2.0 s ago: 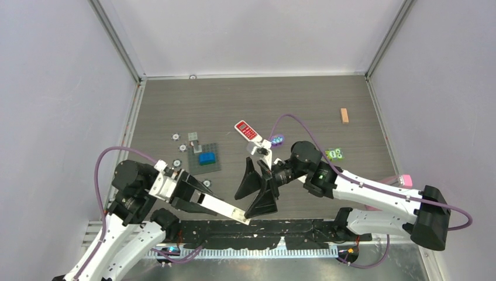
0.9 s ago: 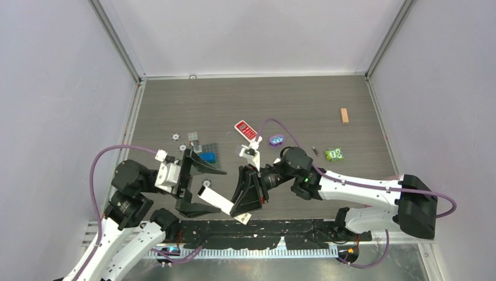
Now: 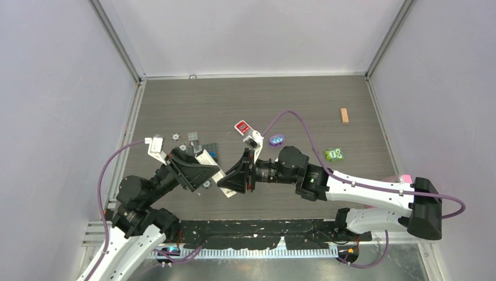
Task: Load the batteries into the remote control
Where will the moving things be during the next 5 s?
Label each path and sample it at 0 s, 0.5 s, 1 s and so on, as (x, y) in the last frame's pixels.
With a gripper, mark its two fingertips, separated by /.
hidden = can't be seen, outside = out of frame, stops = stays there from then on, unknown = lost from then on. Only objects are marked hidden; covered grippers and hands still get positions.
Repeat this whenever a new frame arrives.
white remote control: (216, 173) (216, 173) (216, 174) (218, 174) (220, 175) (220, 176) (218, 178) (216, 178) (206, 175) (205, 170) (211, 171)
robot's left gripper: (216, 159)/(218, 165) (216, 162)/(217, 163) (215, 163)/(217, 165) (218, 165)/(220, 165) (219, 165)/(222, 166) (219, 167)/(222, 168) (218, 169)/(221, 170) (215, 170)/(218, 170) (204, 164)/(206, 165) (203, 161)/(206, 161) (210, 162)/(213, 163)
robot's right gripper: (218, 183)/(220, 178) (216, 180)/(218, 176) (234, 172)/(245, 163) (271, 171)/(291, 168) (275, 175)/(288, 170) (276, 173)/(283, 170) (276, 173)/(278, 172) (261, 178)/(263, 176) (265, 180)/(266, 176) (261, 169)/(270, 160) (265, 173)/(274, 178)

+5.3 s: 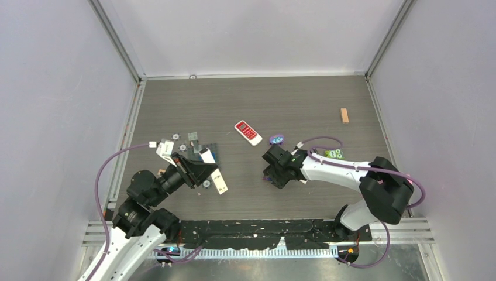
purple-blue battery: (267, 179) (267, 179) (267, 179) hidden hidden (255, 169) (230, 180) (228, 180) stops
robot's left gripper: (213, 162)/(216, 164) (216, 163)/(219, 164) (216, 163)/(219, 164) (216, 163)/(219, 164) (221, 165)/(223, 166) stops
robot's right gripper: (266, 175)/(274, 183) (267, 178)/(271, 184) (267, 176)/(270, 182) (265, 178)/(267, 180) (275, 166)/(277, 167) (249, 174)/(251, 173) (224, 187)/(226, 184) (227, 182)/(230, 179) (225, 184)/(227, 181) stops

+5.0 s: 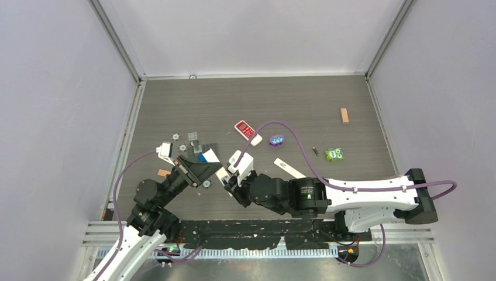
robot's right gripper: (226, 187)/(228, 184) (225, 189)/(230, 183) (229, 187)/(242, 173) (221, 174)/(240, 166) (217, 178)/(234, 175) (217, 179)/(228, 179) (216, 180)/(223, 180) (217, 181)/(222, 180) (220, 176)/(231, 173) (220, 183)/(226, 181) (220, 183)/(225, 181)

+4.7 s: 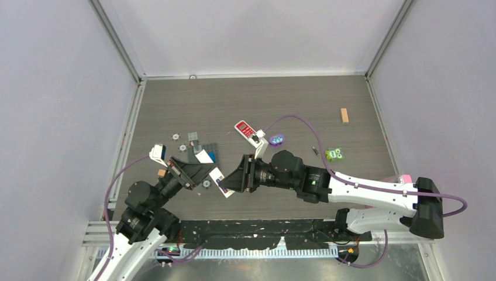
black battery: (315, 151) (315, 151) hidden hidden hidden (315, 151) (313, 152) (274, 175) hidden hidden hidden
robot's right gripper: (220, 183)/(225, 181) (220, 183)/(226, 181) (238, 162)/(251, 161) (307, 147)/(326, 153) (309, 149)/(326, 149) (315, 149)/(321, 149) (313, 149)/(314, 149) (268, 169)/(269, 168) (262, 188)/(263, 186) (256, 183)/(265, 172) (258, 176)/(267, 177)

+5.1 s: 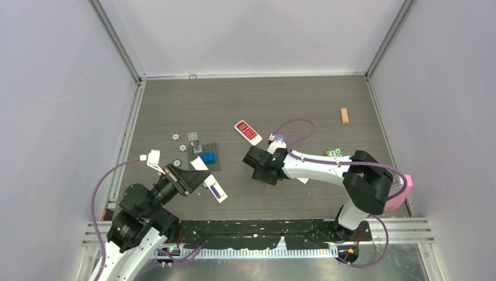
white remote control: (209, 179) (209, 179) (212, 179) (219, 179) (229, 182) (229, 181) (229, 181) (229, 180) (229, 180) (228, 179) (225, 175)
purple-blue battery: (215, 192) (216, 192) (218, 191) (224, 191) (234, 193) (234, 192) (234, 191) (233, 191) (233, 191) (234, 190) (230, 185)
black battery: hidden hidden hidden hidden (247, 178) (241, 190) (238, 189) (236, 189) (236, 189) (237, 188) (232, 183)
robot's left gripper: (207, 170)/(209, 170) (208, 170)/(209, 170) (209, 170)/(211, 169) (217, 171)/(219, 170) (229, 173)/(229, 172) (228, 173)/(229, 171) (228, 173)/(229, 171) (228, 172)/(229, 171) (228, 172)/(228, 170) (228, 172)/(228, 170) (224, 167)/(222, 164)
robot's right gripper: (258, 176)/(268, 179) (264, 173)/(271, 179) (268, 174)/(269, 175) (269, 172)/(270, 172) (244, 175)/(245, 175) (242, 191)/(243, 190) (239, 193)/(241, 192) (237, 193)/(240, 190) (238, 189)/(242, 186) (240, 191)/(253, 181) (238, 187)/(248, 181)

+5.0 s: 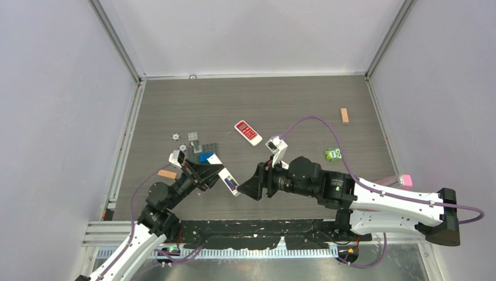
robot's right gripper: (238, 188)/(248, 181) (234, 181)/(244, 176) (232, 183)/(242, 177) (229, 184)/(240, 178) (227, 184)/(240, 177) (229, 181)/(239, 176) (232, 182)/(239, 179) (229, 182)/(234, 180) (225, 183)/(236, 179) (228, 180)/(236, 177) (230, 181)/(233, 180)

